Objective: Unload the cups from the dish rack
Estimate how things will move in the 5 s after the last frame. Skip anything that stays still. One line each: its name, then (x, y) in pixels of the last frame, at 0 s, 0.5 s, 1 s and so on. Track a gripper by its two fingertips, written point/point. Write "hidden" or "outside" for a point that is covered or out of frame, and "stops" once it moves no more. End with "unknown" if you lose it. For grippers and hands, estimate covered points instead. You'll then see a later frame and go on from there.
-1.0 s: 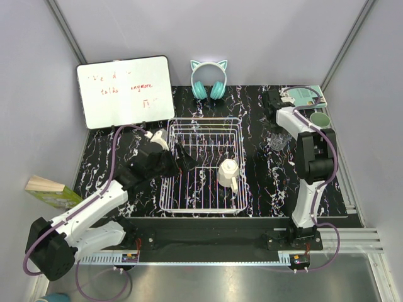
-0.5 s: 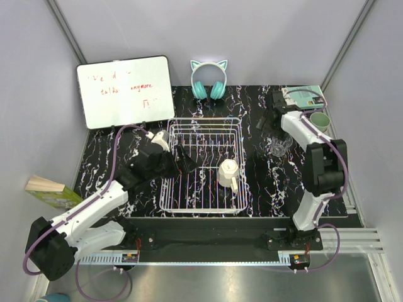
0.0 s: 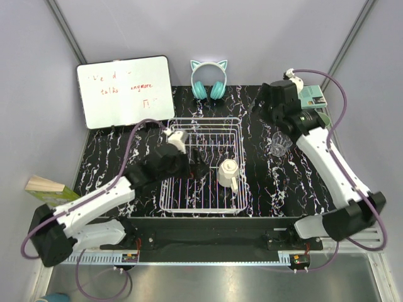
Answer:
white mug: (229, 174) (229, 174) (228, 175) (227, 175) (223, 177) (226, 171) (216, 166) (216, 161) (217, 159) (220, 162) (220, 164)
robot's left gripper: (191, 167)/(209, 169) (207, 162)/(228, 169) (218, 160)/(239, 168) (218, 166)/(238, 173) (218, 167)/(235, 174) (215, 160)/(233, 167) (208, 161)/(216, 160) (217, 155)/(217, 155) (219, 155)/(218, 155) (222, 156)/(222, 156) (224, 160)/(223, 160)
robot's right gripper: (252, 107)/(271, 116) (249, 122)/(268, 130) (247, 131)/(265, 138) (245, 136)/(264, 143) (246, 137)/(264, 143) (249, 137)/(266, 144) (243, 145)/(257, 150) (231, 152)/(236, 154) (221, 152)/(225, 155) (216, 152)/(220, 154) (216, 151)/(222, 155)

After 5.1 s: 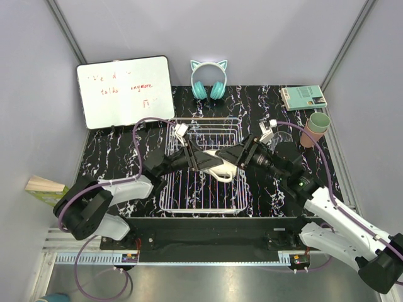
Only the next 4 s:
white mug: (220, 164) (222, 165) (232, 167) (257, 174) (279, 178) (280, 171) stops
robot's left gripper: (223, 161)/(223, 161) (221, 160)/(220, 161) (219, 158)/(223, 158) (196, 156)/(210, 151) (185, 167)/(202, 161) (183, 169)/(200, 164) stops
robot's right gripper: (217, 152)/(223, 155) (216, 153)/(216, 154) (232, 158)/(233, 158) (269, 153)/(270, 154) (276, 168)/(277, 169) (274, 161)/(276, 162) (276, 156)/(277, 157) (273, 157)/(279, 160) (269, 147)/(286, 158)

